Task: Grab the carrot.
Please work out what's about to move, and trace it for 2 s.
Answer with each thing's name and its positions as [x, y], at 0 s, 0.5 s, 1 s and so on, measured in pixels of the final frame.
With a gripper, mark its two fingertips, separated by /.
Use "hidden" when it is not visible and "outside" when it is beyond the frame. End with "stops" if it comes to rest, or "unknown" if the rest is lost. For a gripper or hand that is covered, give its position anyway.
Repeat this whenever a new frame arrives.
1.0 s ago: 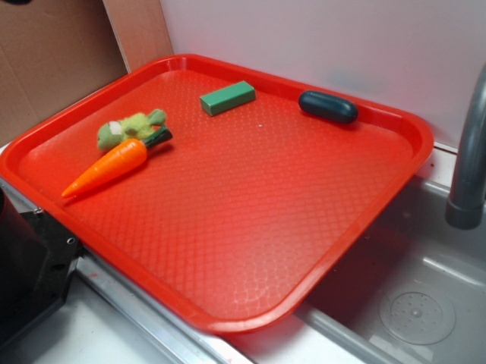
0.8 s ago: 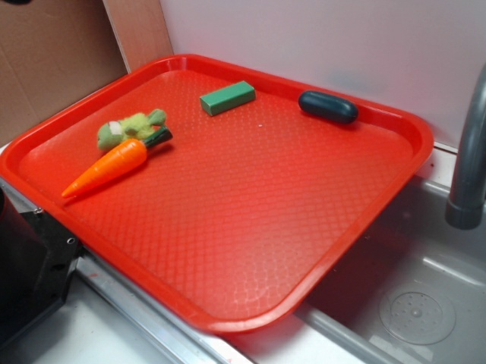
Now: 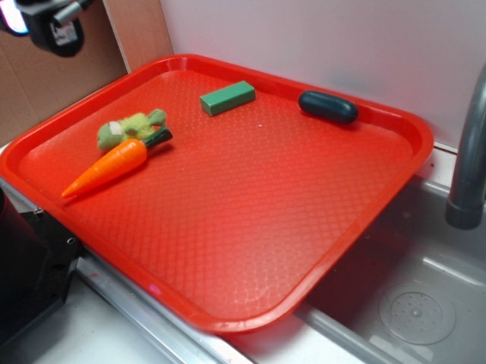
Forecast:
robot's right gripper: [24, 28]/[64, 41] [62, 82]/[104, 98] [80, 133]/[123, 149] [93, 165]/[133, 182] [93, 169]/[121, 179]

